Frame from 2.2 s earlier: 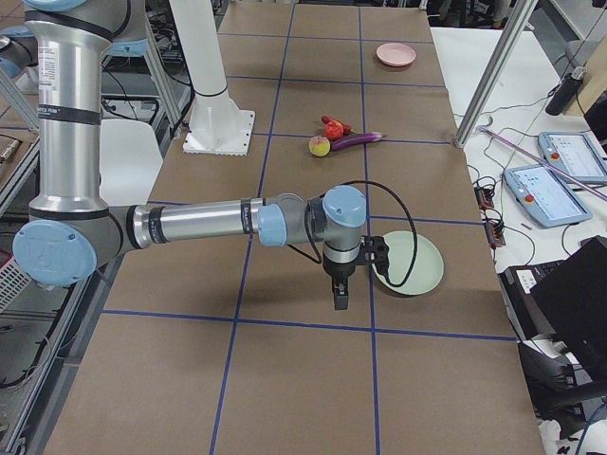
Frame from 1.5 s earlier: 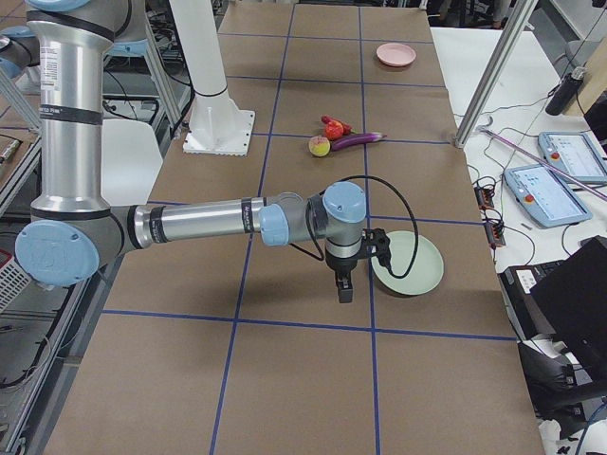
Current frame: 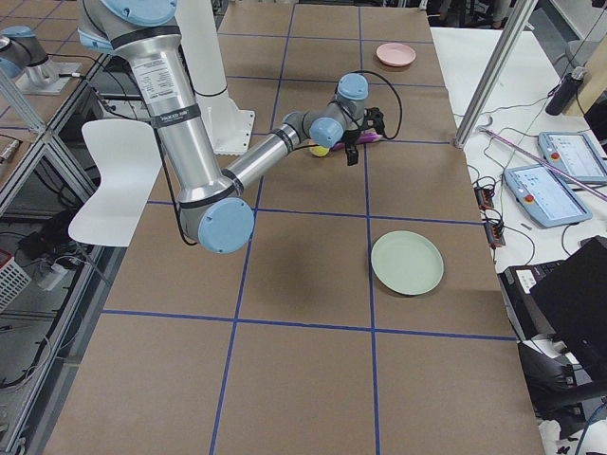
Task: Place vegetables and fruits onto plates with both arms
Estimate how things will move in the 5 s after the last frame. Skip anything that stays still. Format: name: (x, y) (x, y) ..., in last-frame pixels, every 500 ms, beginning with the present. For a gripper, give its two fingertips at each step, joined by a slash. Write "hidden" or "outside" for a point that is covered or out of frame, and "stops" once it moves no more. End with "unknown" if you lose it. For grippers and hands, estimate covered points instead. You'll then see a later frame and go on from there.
yellow-pink peach: (319, 146) (319, 146) (319, 146) (319, 146) (320, 147) (321, 147) (322, 145) (332, 150) (361, 171) (389, 192) (390, 215)
robot's right gripper: (344, 144)/(351, 165) (324, 126)/(327, 144) (320, 125)/(323, 140) (320, 133)/(324, 146) (318, 136)/(322, 149) (316, 140)/(321, 152) (316, 140)/(321, 152) (327, 135)/(332, 147) (355, 148)/(364, 161) (384, 186)/(398, 201) (394, 226)/(409, 243)

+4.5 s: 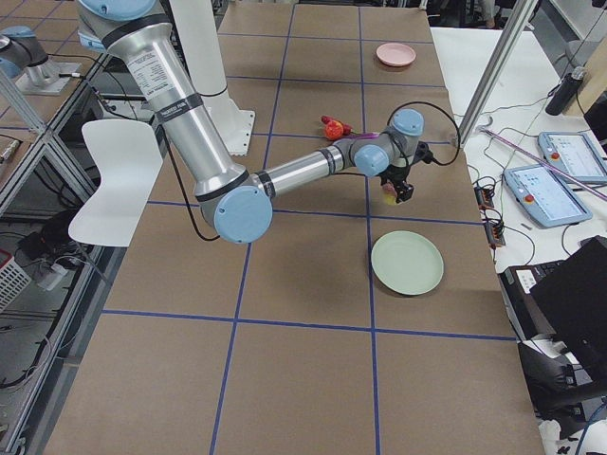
yellow-pink peach: (391, 193) (390, 216) (390, 239) (394, 248) stops
robot's right gripper: (385, 188)/(399, 204) (393, 227)/(409, 244) (392, 231)/(407, 252) (395, 183)/(406, 205) (375, 139)/(381, 159) (351, 118)/(355, 134) (336, 116)/(343, 130) (324, 119)/(333, 133) (323, 122)/(332, 134) (328, 122)/(337, 133) (329, 124)/(339, 135)

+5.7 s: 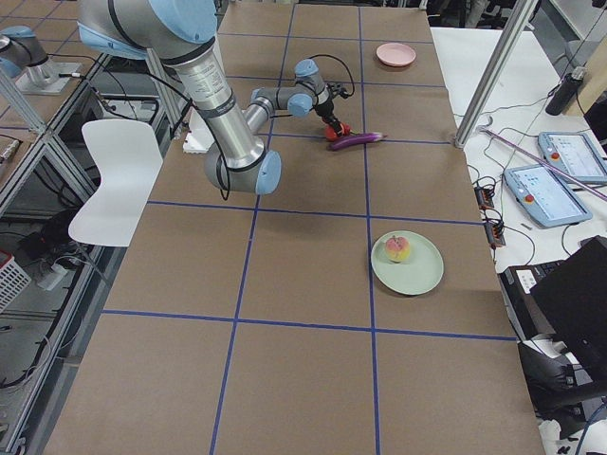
red pomegranate: (334, 131) (339, 122) (360, 137) (390, 165) (414, 223) (416, 246) (418, 269) (418, 277) stops
robot's left gripper: outside/(315, 1) outside/(315, 1) outside/(315, 1) outside/(315, 2) outside/(316, 2) outside/(316, 3) outside/(316, 3) outside/(321, 2) outside (351, 1)/(346, 6) (349, 37)/(347, 44)
robot's right gripper: (331, 126)/(340, 136) (334, 120)/(342, 129) (355, 121)/(361, 133) (390, 158)/(394, 173) (413, 212)/(421, 231) (417, 256)/(426, 277) (412, 259)/(422, 283) (414, 247)/(424, 272) (399, 254)/(405, 284) (355, 260)/(359, 292) (333, 266)/(335, 299)

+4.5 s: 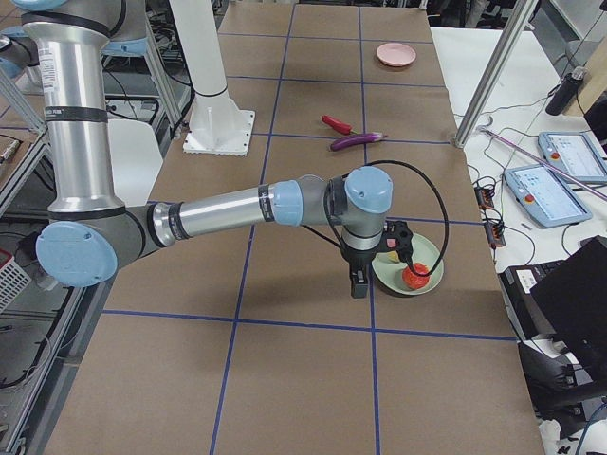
red chili pepper: (337, 124) (337, 124) (337, 124) (337, 124) (337, 124) (343, 118) (353, 110) (363, 98) (373, 79) (383, 60) (387, 53)
robot's left gripper: (351, 3)/(347, 8) (349, 39)/(346, 46) (340, 85)/(338, 93) (341, 111)/(341, 122) (340, 121)/(339, 132) (339, 126)/(339, 133) (347, 122)/(347, 126) (367, 95)/(367, 99) (385, 60)/(384, 63) (387, 47)/(385, 51) (392, 41)/(388, 52)
robot's right gripper: (353, 260)/(357, 293) (332, 266)/(334, 299) (322, 275)/(323, 308) stops

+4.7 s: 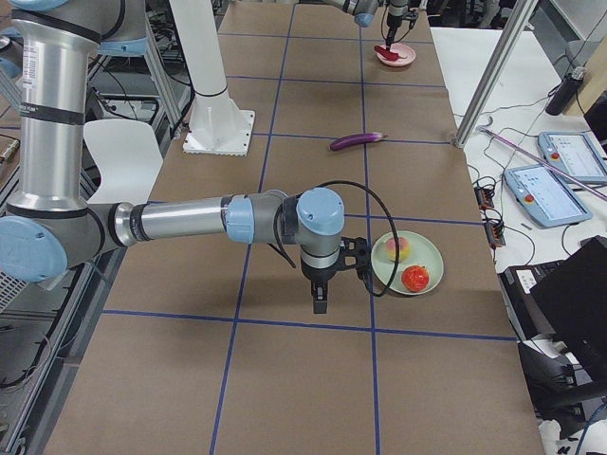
purple eggplant: (357, 140) (357, 140) (357, 140) (357, 140) (357, 140) (359, 140) (361, 140) (372, 125) (387, 100) (395, 76) (403, 52)
robot's left gripper: (389, 45)/(386, 52) (391, 45)/(389, 55) (378, 79)/(380, 89) (362, 114)/(367, 125) (349, 132)/(356, 143) (347, 139)/(353, 150) (350, 142)/(352, 147) (364, 127)/(366, 132) (381, 94)/(380, 99) (394, 62)/(391, 67) (400, 44)/(397, 48)

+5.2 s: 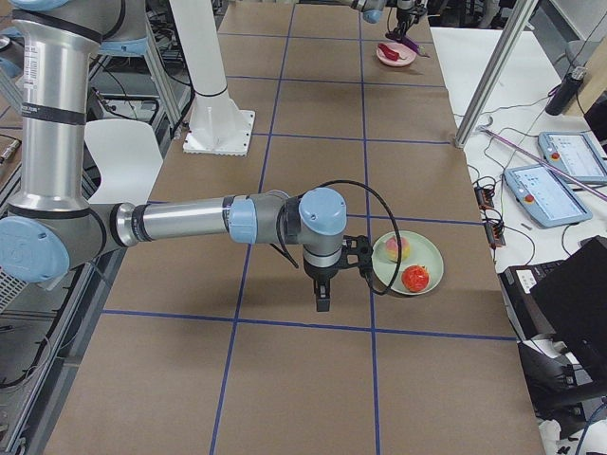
robot's left gripper: (401, 40)/(397, 45) (402, 38)/(397, 43) (405, 34)/(397, 44) (393, 30)/(387, 37) (375, 11)/(371, 17) outside/(352, 7) outside outside stops

